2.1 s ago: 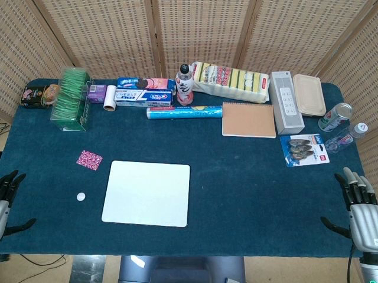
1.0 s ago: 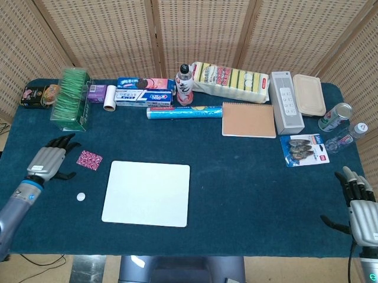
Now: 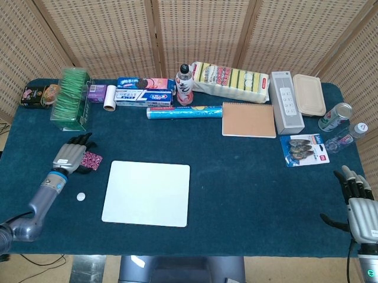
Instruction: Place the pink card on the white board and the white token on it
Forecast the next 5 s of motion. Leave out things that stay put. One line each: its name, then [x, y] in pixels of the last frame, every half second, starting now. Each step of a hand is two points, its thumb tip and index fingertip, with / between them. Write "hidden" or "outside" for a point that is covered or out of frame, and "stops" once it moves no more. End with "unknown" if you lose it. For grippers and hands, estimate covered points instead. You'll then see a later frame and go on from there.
pink patterned card: [89, 160] [89, 160] [89, 160] [89, 160] [90, 159] [90, 159] [89, 158] [93, 157] [121, 171] [141, 184] [142, 185]
left robot hand: [92, 169]/[96, 146] [85, 169]/[89, 147] [89, 170]/[93, 149] [89, 169]/[93, 149] [88, 168]/[92, 149] [88, 167]/[92, 149] [87, 167]/[91, 149] [90, 166]/[94, 148] [117, 180]/[123, 162] [137, 193]/[143, 171] [127, 196]/[139, 160]

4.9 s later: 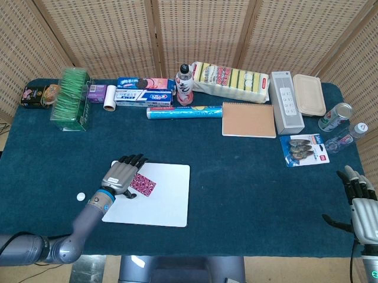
round white token: [81, 196] [81, 196] [81, 196] [81, 196] [81, 196] [82, 196] [85, 195] [102, 189] [127, 187] [135, 186] [138, 183]
left robot hand: [136, 195]/[147, 159] [94, 202]/[105, 163] [81, 202]/[88, 180] [81, 202]/[85, 183] [80, 202]/[83, 186] [81, 201]/[83, 189] [84, 200]/[86, 189] [101, 195]/[104, 183] [125, 193]/[128, 181] [134, 191]/[137, 180] [135, 189]/[141, 172]

